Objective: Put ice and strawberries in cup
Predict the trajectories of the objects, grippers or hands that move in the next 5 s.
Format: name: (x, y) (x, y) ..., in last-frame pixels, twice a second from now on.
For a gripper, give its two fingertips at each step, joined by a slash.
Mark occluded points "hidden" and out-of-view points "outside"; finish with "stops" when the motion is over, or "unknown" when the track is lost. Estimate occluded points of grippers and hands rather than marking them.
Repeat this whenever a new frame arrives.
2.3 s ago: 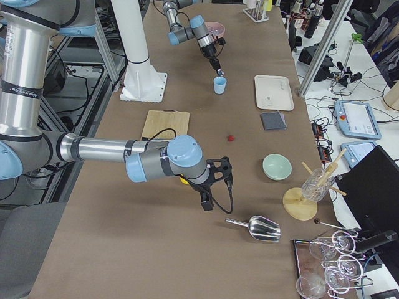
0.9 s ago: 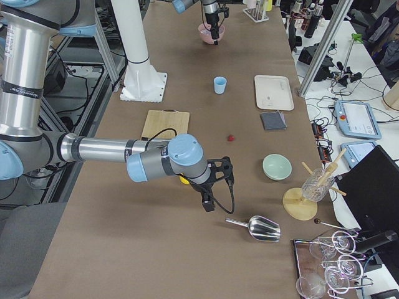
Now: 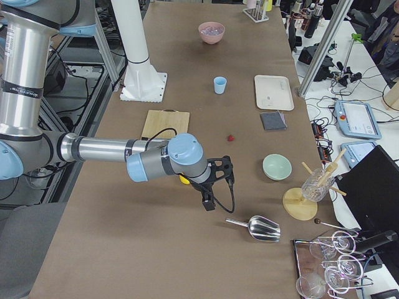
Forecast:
robot's right gripper: (210, 183)/(213, 206) (223, 169)/(225, 190) (237, 139)/(239, 155) (233, 123)/(235, 135) (236, 125)/(238, 137) (234, 130)/(235, 142) (232, 133)/(233, 144) (231, 135)/(232, 142) (233, 124)/(234, 128) (233, 95)/(234, 99) (226, 77)/(226, 81)

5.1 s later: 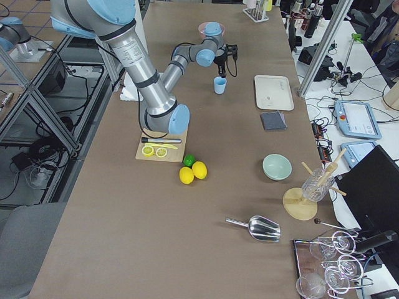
robot's right gripper: (224, 75)/(224, 79) (222, 73)/(222, 77) (222, 70)/(221, 79) (222, 69)/(220, 81) (228, 82)/(226, 94) (236, 110)/(239, 122) (233, 142)/(239, 158) (214, 177)/(220, 196) (201, 191)/(203, 213) (199, 195)/(201, 217) (197, 201)/(197, 223)

